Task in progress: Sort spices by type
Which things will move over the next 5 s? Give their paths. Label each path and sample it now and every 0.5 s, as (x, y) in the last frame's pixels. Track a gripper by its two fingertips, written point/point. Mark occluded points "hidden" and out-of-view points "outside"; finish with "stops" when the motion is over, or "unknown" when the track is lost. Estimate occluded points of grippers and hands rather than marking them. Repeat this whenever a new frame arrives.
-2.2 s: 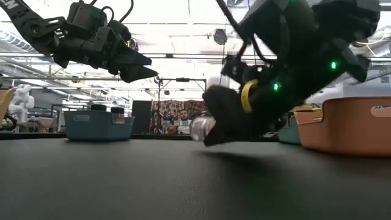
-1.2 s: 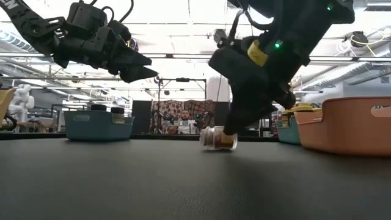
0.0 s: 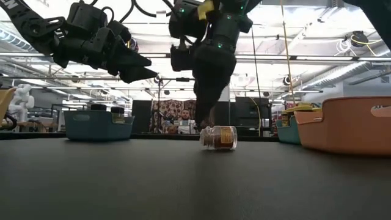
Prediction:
small glass spice jar with orange label: (219, 138) (221, 138) (212, 128) (206, 94) (206, 48) (182, 70) (159, 92) (136, 114) (139, 120) (135, 127) (136, 131)
left gripper: (152, 62)/(158, 75) (151, 63)/(157, 75) (151, 64)/(157, 76) (151, 62)/(157, 74) (151, 59)/(158, 72) (150, 65)/(156, 77) (149, 71)/(154, 81) (148, 76)/(152, 86) stops
right gripper: (199, 129)/(197, 122) (209, 142)/(209, 136) (201, 134)/(202, 129) (196, 90)/(195, 89) (200, 32)/(195, 35) (175, 55)/(173, 58) (150, 79)/(151, 80) (125, 103)/(128, 103) (128, 111)/(131, 110) (124, 119)/(128, 118) (123, 127)/(130, 123)

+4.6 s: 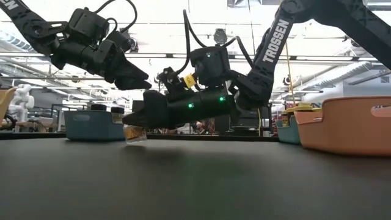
small glass spice jar with orange label: (134, 128) (136, 131) (137, 131) (137, 131) (137, 131) (137, 131) (154, 114) (207, 79) hidden hidden hidden
left gripper: (148, 76)/(152, 86) (148, 76)/(152, 86) (148, 76)/(152, 86) (147, 79)/(150, 87) (143, 91)/(147, 97) (138, 104)/(142, 105) (138, 104)/(141, 104) (148, 90)/(150, 90) (153, 82)/(155, 82) stops
right gripper: (122, 120)/(126, 120) (123, 128)/(131, 123) (120, 115)/(132, 114) (122, 117)/(137, 116) (127, 125)/(142, 122) (127, 127)/(141, 123) (145, 107)/(156, 105) (198, 69)/(208, 68) (249, 71)/(258, 70) (292, 100)/(300, 99) (318, 117)/(324, 116)

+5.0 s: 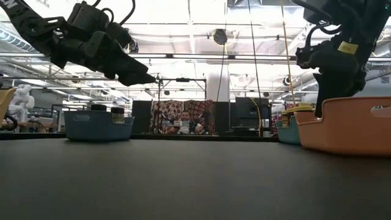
left gripper: (154, 79)/(156, 80) (154, 80)/(156, 81) (154, 80)/(156, 81) (153, 70)/(160, 79) (154, 63)/(166, 80) (162, 69)/(174, 87) stops
right gripper: (318, 117)/(324, 116) (318, 118)/(319, 115) (302, 73)/(293, 59) outside outside outside outside outside outside outside outside

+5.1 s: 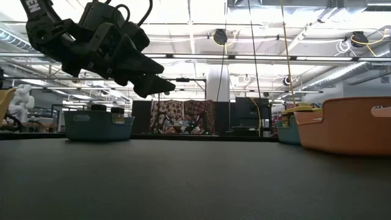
small glass spice jar with tan label: hidden hidden hidden (382, 66) (361, 80) (373, 102) (380, 115) hidden hidden hidden hidden
left gripper: (164, 70)/(175, 87) (164, 70)/(175, 87) (163, 71)/(175, 89) (162, 73)/(174, 90) (162, 74)/(174, 90) (162, 74)/(174, 90) (162, 75)/(174, 90) (162, 75)/(174, 90) (164, 69)/(175, 86) (159, 50)/(168, 69) (136, 41)/(143, 57)
right gripper: outside outside outside (389, 56)/(379, 51) (362, 75)/(360, 68) (372, 100)/(367, 93) (376, 121)/(368, 114) (374, 130)/(360, 123) (355, 116)/(344, 109) (292, 77)/(292, 68) (253, 56)/(255, 50)

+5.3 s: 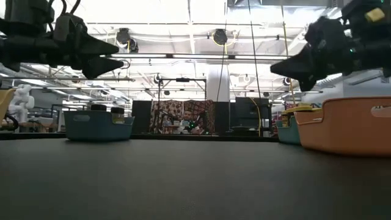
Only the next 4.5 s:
left gripper: (119, 49)/(124, 64) (116, 48)/(122, 65) (121, 56)/(119, 72) stops
right gripper: (270, 68)/(272, 67) (280, 97)/(283, 97) (281, 99)/(284, 98) (281, 100)/(284, 98) (281, 100)/(284, 98) (281, 100)/(284, 98) (281, 100)/(284, 98) (282, 81)/(285, 80) (284, 69)/(286, 69) (284, 68)/(287, 67)

